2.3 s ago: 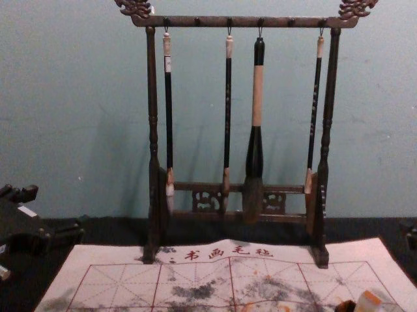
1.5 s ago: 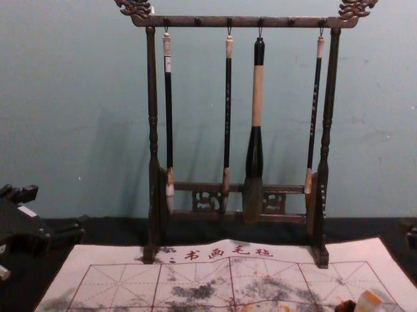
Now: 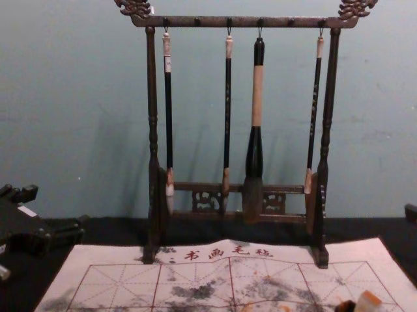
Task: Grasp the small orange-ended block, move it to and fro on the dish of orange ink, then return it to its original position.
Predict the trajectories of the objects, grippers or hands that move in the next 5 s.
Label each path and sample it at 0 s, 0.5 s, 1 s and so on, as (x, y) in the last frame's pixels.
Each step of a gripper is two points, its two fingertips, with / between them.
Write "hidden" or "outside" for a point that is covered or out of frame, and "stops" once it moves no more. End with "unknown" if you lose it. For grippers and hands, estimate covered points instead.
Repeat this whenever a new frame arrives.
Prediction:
small orange-ended block: (367, 305) (367, 305) (367, 305) (367, 305) (367, 305) (367, 305) (367, 305) (367, 305) (372, 303) (372, 303) (372, 284)
right gripper: (408, 211)/(397, 250) (401, 237)/(374, 277) (395, 263)/(351, 303) (390, 274)/(346, 310) (385, 280)/(345, 311) (382, 284)/(345, 311) (378, 286)/(344, 310) (375, 289)/(343, 309) (374, 292)/(365, 304) (374, 292)/(365, 304) (378, 269)/(368, 281)

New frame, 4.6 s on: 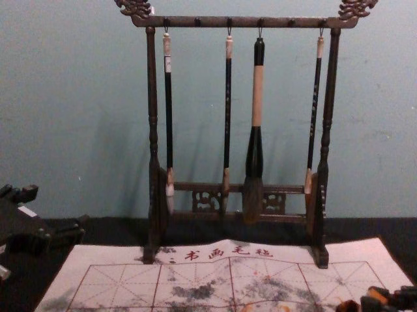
small orange-ended block: (372, 303) (372, 280) (372, 257) (352, 248) (311, 272) (288, 300) (274, 307) (259, 308) (251, 305) (257, 300) (268, 306)
right gripper: (374, 292)/(365, 304) (379, 264)/(369, 276) (384, 235)/(373, 247) (367, 223)/(356, 236) (320, 249)/(311, 264) (287, 283)/(281, 301) (268, 298)/(263, 311) (253, 299)/(249, 311) (248, 294)/(243, 309) (257, 285)/(251, 302) (263, 295)/(258, 311)

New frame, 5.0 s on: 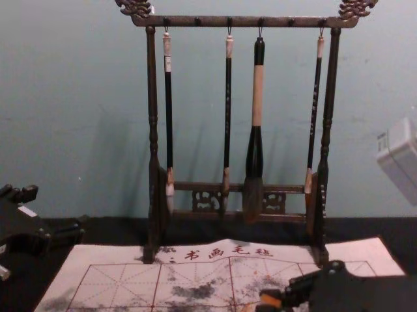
small orange-ended block: (268, 306) (254, 311) (240, 306) (249, 301) (263, 301) (262, 306) (248, 308) (239, 306) (245, 304) (258, 305) (259, 308)
right gripper: (263, 295)/(258, 311) (250, 306)/(245, 311) (236, 294)/(231, 311) (247, 285)/(242, 302) (261, 285)/(256, 302) (257, 295)/(252, 310) (243, 299)/(238, 311) (234, 297)/(229, 310) (241, 292)/(235, 308) (254, 295)/(249, 311) (254, 302)/(250, 311)

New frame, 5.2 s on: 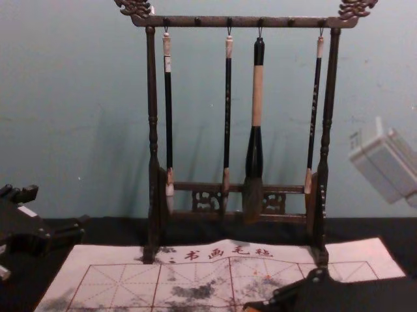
small orange-ended block: (251, 311) (245, 308) (257, 302) (280, 304) (284, 295) (293, 287) (323, 288) (354, 288) (371, 290) (369, 295) (366, 299)
right gripper: (247, 307)/(242, 311) (238, 300)/(233, 311) (253, 289)/(248, 305) (274, 292)/(269, 309) (283, 275)/(278, 291) (297, 261)/(292, 277) (329, 260)/(323, 276) (361, 260)/(354, 275) (377, 264)/(370, 278) (371, 274)/(364, 289) (365, 284)/(358, 299)

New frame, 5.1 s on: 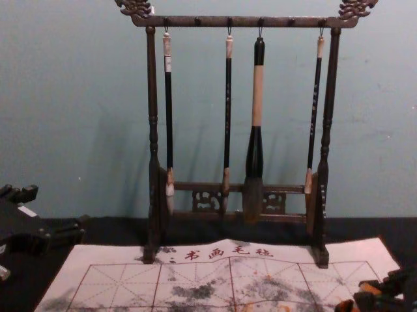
right gripper: (364, 286)/(357, 301) (363, 288)/(356, 303) (362, 289)/(356, 304) (362, 287)/(345, 308) (367, 279)/(339, 311) (370, 268)/(338, 310) (370, 245)/(377, 253) (382, 241)/(410, 235) (401, 265)/(411, 281) (405, 271)/(414, 286) (405, 271)/(414, 286)

